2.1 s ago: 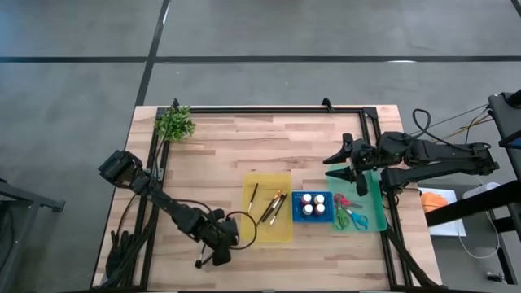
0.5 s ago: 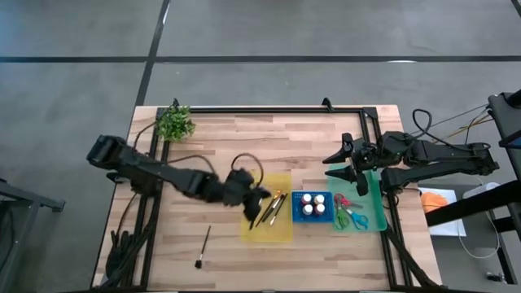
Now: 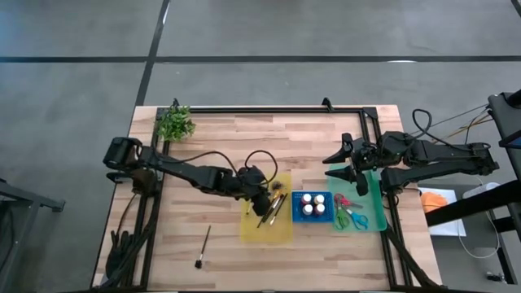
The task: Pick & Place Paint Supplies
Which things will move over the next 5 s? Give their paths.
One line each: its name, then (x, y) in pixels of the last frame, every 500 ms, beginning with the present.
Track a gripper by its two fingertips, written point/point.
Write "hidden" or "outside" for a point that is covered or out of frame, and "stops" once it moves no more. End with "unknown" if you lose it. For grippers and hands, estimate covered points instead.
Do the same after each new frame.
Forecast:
flat black paintbrush: (204, 247) (204, 247) hidden (204, 247) (204, 247) (204, 247) (204, 247) (204, 247) (206, 246) (219, 239) (232, 229)
robot's left gripper: (268, 190)/(271, 194) (257, 205)/(259, 211) (204, 261)/(207, 265) (201, 263)/(204, 266) (194, 257)/(198, 259) (193, 258)/(198, 260) (194, 262)/(198, 264) (197, 263)/(201, 266) (204, 265)/(205, 265) (214, 259)/(214, 259) (230, 244)/(230, 244)

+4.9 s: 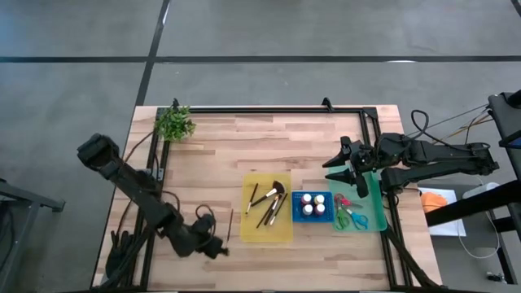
flat black paintbrush: (229, 233) (245, 215) (261, 197) (263, 200) stops
robot's left gripper: (224, 253)/(224, 253) (252, 211)/(252, 211) (255, 212)/(255, 212) (261, 209)/(262, 211) (259, 180)/(259, 182) (228, 173)/(228, 174) (215, 175)/(215, 175) (211, 180)/(211, 180) (208, 173)/(208, 173) stops
robot's right gripper: (325, 177)/(322, 167) (323, 177)/(321, 168) (323, 177)/(321, 167) (324, 177)/(321, 168) (323, 177)/(321, 168) (321, 170)/(320, 162) (319, 162)/(320, 156) (319, 156)/(321, 150) (319, 155)/(321, 150) (319, 155)/(320, 150) (314, 151)/(315, 144)

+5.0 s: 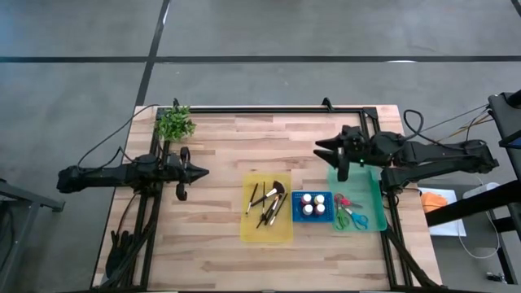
robot's right gripper: (314, 151)/(315, 144) (338, 165)/(335, 155) (348, 172)/(344, 163) (338, 177)/(334, 168) (329, 178)/(328, 170) stops

